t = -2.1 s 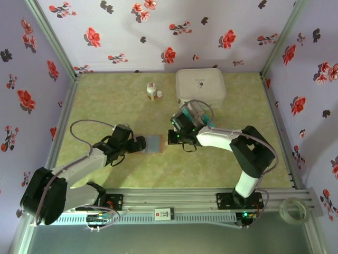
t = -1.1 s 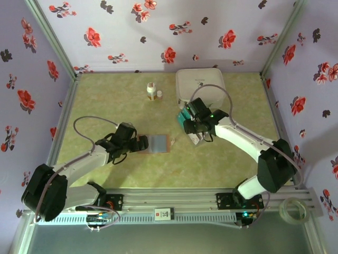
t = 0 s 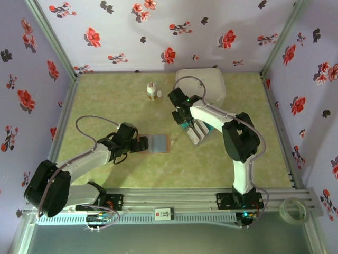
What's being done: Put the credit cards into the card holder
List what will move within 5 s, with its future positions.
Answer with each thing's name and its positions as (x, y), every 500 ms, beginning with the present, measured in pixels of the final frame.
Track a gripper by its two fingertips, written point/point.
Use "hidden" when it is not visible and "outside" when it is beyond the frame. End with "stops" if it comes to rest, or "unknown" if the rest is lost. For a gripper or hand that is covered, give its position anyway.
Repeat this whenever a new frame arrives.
teal credit card: (183, 118) (183, 118) (183, 118) (183, 118) (178, 118) (171, 117) (165, 120) (161, 128) (157, 136) (158, 141) (160, 139)
robot's right gripper: (181, 119)/(186, 117) (181, 120)/(184, 118) (180, 120)/(182, 119) (181, 120)/(183, 119) (182, 119)/(182, 119) (180, 115)/(180, 115) (162, 128)/(162, 128) (156, 132)/(156, 132) (158, 137)/(158, 137) (162, 139)/(162, 139) (163, 139)/(163, 139)

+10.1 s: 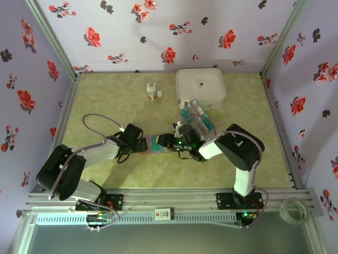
tan card holder with clear sleeves: (155, 144) (162, 144) (164, 145) (162, 146) stops
teal credit card: (157, 143) (163, 143) (164, 144) (162, 146) (162, 146) (162, 146) (162, 147) (161, 147) (159, 147) stops
robot's right gripper: (158, 140)/(162, 142) (159, 139)/(167, 141) (159, 142)/(168, 143) (158, 144)/(168, 143) (168, 138)/(171, 137) (172, 138)/(172, 138) (170, 137)/(170, 137) (168, 138)/(168, 138) (164, 139)/(164, 139) (164, 141)/(164, 141) (167, 143)/(167, 143)

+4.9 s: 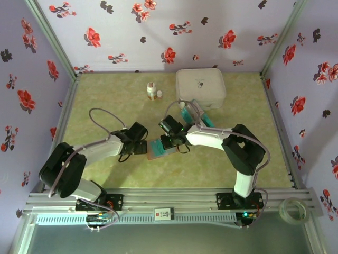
robot's right gripper: (167, 142)/(167, 142) (166, 144)/(166, 144) (163, 147)/(163, 147) (161, 147)/(161, 147) (166, 146)/(166, 146) (165, 144)/(165, 144) (161, 145)/(161, 145) (159, 145)/(159, 145) (157, 143)/(157, 143) (166, 138)/(170, 138) (169, 135)/(169, 135)

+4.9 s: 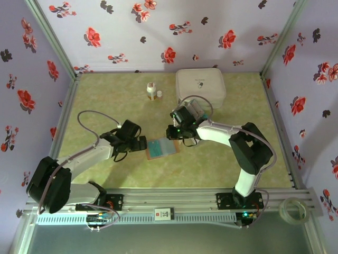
robot's left gripper: (124, 146)/(142, 143) (135, 145)/(153, 142) (139, 146)/(157, 145) (142, 146)/(160, 145) (144, 147)/(161, 145) (143, 148)/(161, 147) (142, 147)/(160, 145) (142, 148)/(160, 147) stops
robot's right gripper: (169, 135)/(170, 135) (169, 137)/(169, 137) (168, 138)/(168, 138) (165, 140)/(165, 140) (165, 140)/(165, 140) (165, 138)/(165, 138) (167, 137)/(167, 137) (167, 139)/(167, 139) (166, 140)/(166, 140) (166, 140)/(166, 140) (163, 136)/(168, 136)

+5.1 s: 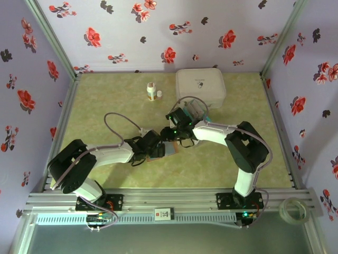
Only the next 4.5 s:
robot's right gripper: (163, 137)/(169, 137) (165, 140)/(171, 140) (164, 141)/(169, 140) (165, 140)/(168, 140) (170, 135)/(175, 134) (177, 133)/(184, 132) (182, 142)/(182, 142) (179, 137)/(182, 137) (171, 142)/(171, 142) (170, 144)/(170, 144)

